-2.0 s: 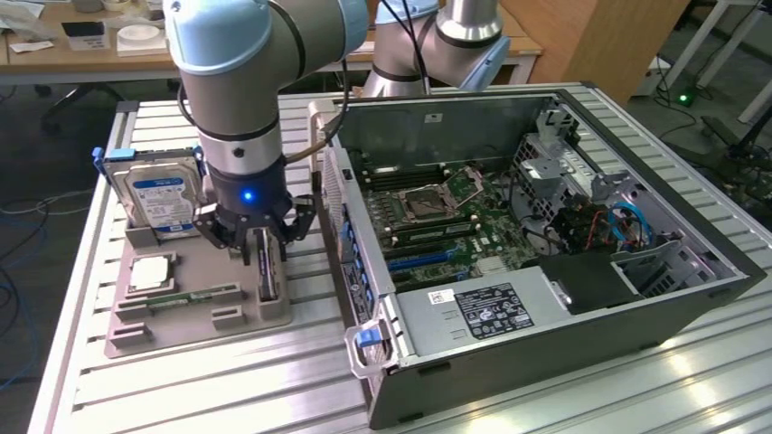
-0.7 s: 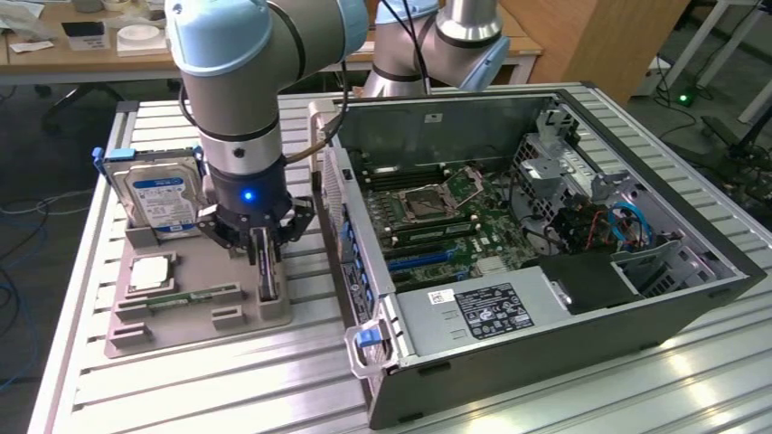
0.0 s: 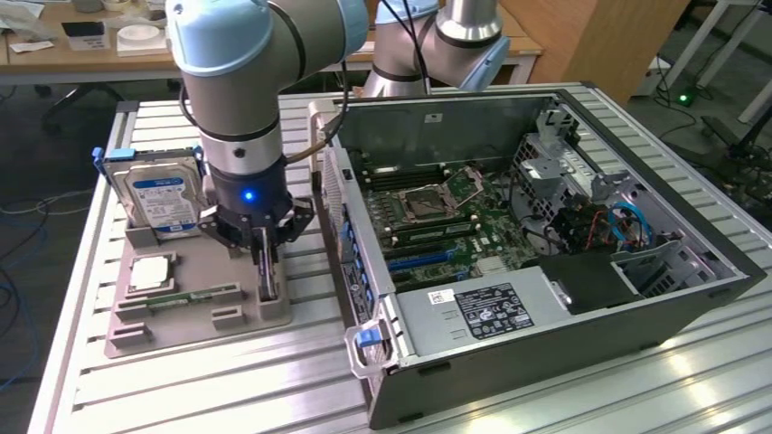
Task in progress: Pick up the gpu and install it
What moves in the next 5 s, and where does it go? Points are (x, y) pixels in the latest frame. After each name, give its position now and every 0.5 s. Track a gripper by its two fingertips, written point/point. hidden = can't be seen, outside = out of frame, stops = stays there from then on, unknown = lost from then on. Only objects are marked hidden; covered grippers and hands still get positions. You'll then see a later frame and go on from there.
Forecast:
graphics card: (267, 262) (267, 262) (268, 262) (268, 262) (268, 262) (267, 260) (265, 253) (263, 245) (261, 237) (259, 229) (257, 215)
gripper: (274, 259)/(259, 260) (274, 259)/(260, 260) (275, 259)/(260, 260) (274, 259)/(260, 260) (274, 259)/(260, 260) (274, 259)/(260, 260) (274, 255)/(259, 257) (272, 247)/(258, 249) (271, 237)/(256, 239) (269, 226)/(253, 227) (267, 213)/(251, 215)

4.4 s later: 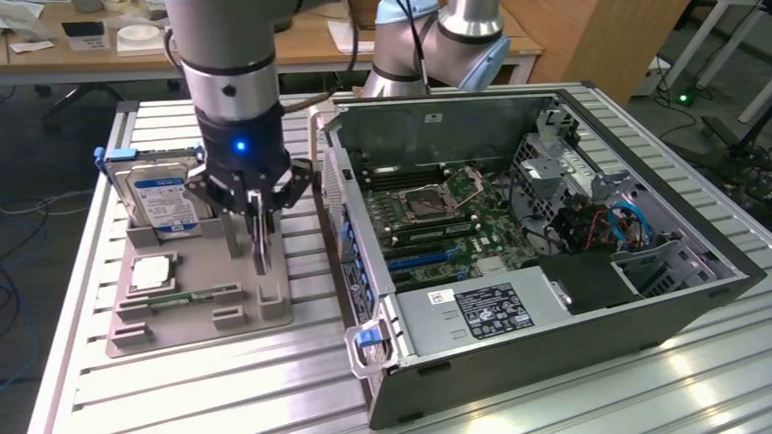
graphics card: (259, 231) (257, 217) (255, 203) (252, 189) (249, 172) (245, 155) (242, 141) (242, 137) (242, 137) (244, 135) (248, 133)
gripper: (269, 228)/(254, 230) (267, 216)/(251, 217) (265, 202)/(249, 204) (263, 188)/(246, 189) (261, 174)/(243, 175) (258, 158)/(240, 159) (256, 144)/(237, 145) (256, 142)/(237, 143) (256, 142)/(237, 142) (257, 139)/(237, 140) (262, 139)/(243, 139)

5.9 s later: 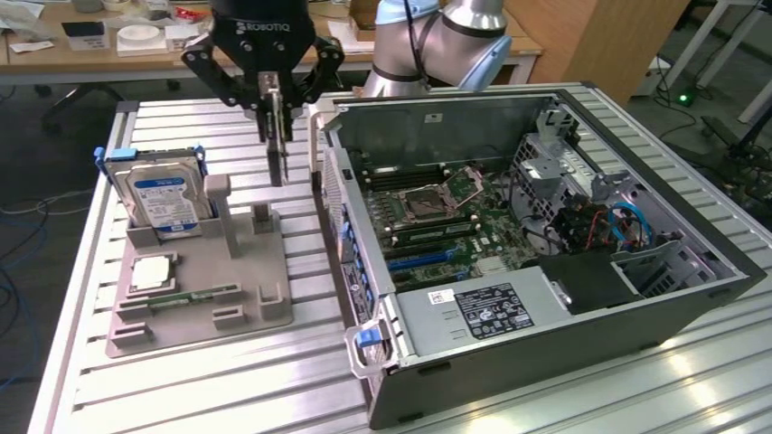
graphics card: (275, 130) (293, 129) (310, 127) (324, 126) (337, 126) (349, 124) (359, 124) (372, 124) (386, 123) (399, 123) (411, 122)
gripper: (286, 137)/(267, 138) (302, 136)/(284, 136) (317, 134)/(299, 135) (331, 133)/(313, 134) (342, 133)/(325, 133) (352, 132)/(334, 133) (361, 131)/(344, 132) (372, 131)/(355, 131) (385, 130)/(368, 130) (399, 129)/(382, 129) (411, 128)/(394, 128)

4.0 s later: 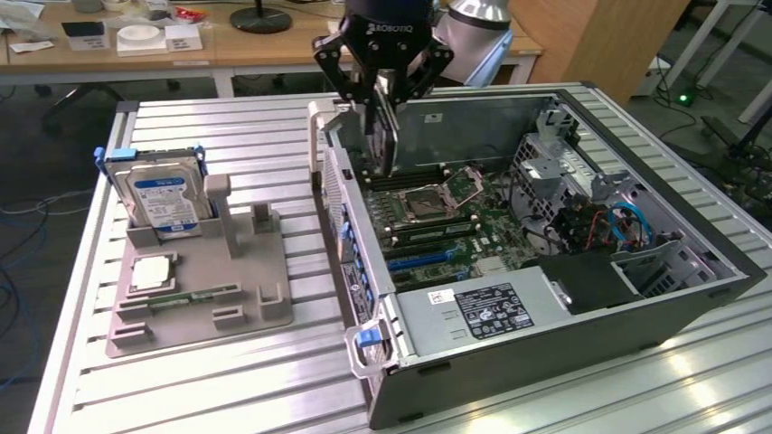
graphics card: (386, 123) (399, 123) (411, 122) (424, 122) (436, 121) (448, 121) (457, 120) (465, 119) (470, 119) stops
gripper: (385, 130)/(368, 130) (399, 129)/(382, 129) (411, 128)/(394, 128) (421, 127)/(406, 128) (432, 126)/(417, 127) (442, 125)/(427, 126) (451, 125)/(436, 125) (461, 124)/(446, 125) (469, 124)/(454, 124) stops

